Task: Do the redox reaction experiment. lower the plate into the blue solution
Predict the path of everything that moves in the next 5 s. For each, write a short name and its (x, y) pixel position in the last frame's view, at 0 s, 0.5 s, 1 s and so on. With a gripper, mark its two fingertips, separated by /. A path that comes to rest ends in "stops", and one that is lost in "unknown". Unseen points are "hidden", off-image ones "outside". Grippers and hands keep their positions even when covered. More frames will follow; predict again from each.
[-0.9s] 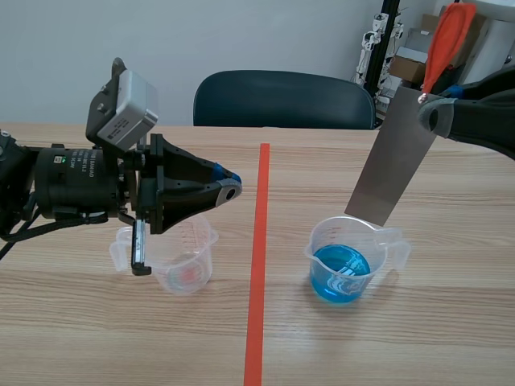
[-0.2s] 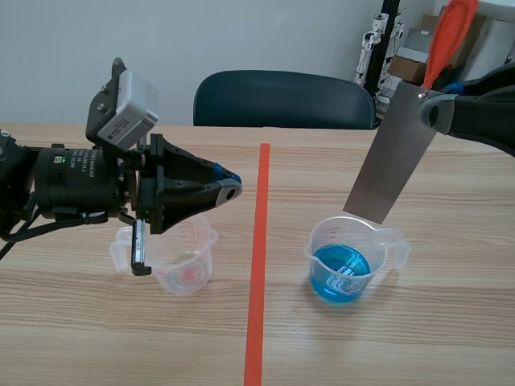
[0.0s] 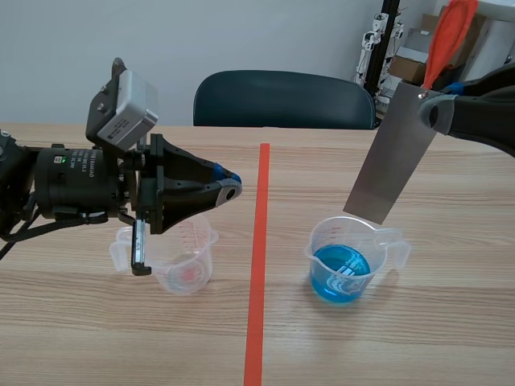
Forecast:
metal plate with red loop: (394, 149) (394, 152) (394, 156) (396, 167) (379, 188) (367, 204) (358, 220) (352, 227) (349, 230) stops
robot's left gripper: (235, 188)/(235, 188) (235, 188)/(235, 188) (235, 187)/(235, 187) (159, 216)/(159, 216) (51, 311)/(51, 311) (25, 378)/(25, 378) outside outside outside (92, 354)/outside (92, 353)/outside
robot's right gripper: (433, 105)/(433, 104) (433, 105)/(433, 104) (432, 108)/(432, 108) (429, 127)/(429, 126) (405, 149)/(405, 149) (390, 174)/(390, 173) (376, 188)/(376, 188) (365, 201)/(365, 200) stops

